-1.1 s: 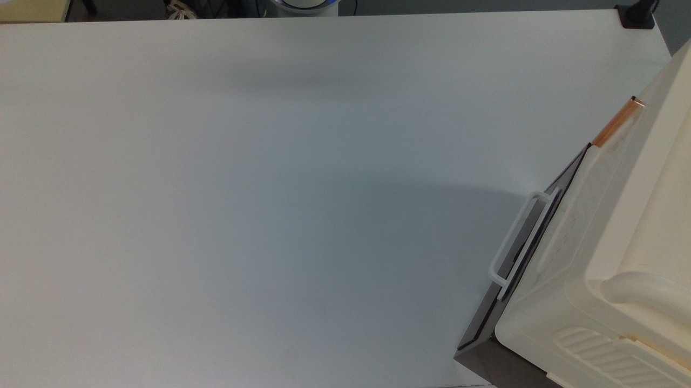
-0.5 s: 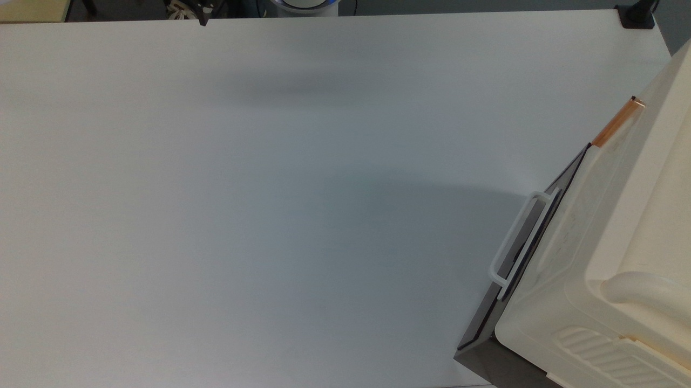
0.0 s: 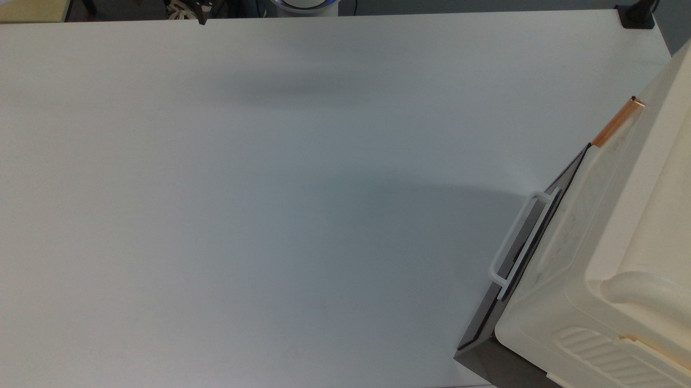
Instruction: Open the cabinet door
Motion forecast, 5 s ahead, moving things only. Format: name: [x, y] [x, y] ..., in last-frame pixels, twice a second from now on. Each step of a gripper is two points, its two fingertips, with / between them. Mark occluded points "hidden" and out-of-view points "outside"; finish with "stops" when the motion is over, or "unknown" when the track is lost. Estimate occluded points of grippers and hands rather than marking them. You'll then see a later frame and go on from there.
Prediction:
gripper: [145, 2]/[204, 20] [149, 22]/[206, 38] [188, 43]/[248, 44] [276, 56]/[337, 42] [413, 109]/[467, 82] [499, 114]/[545, 85] [566, 90]/[591, 70] [592, 108]/[614, 89] [613, 117]/[624, 107] [619, 118]/[625, 113] [603, 111]/[610, 106]

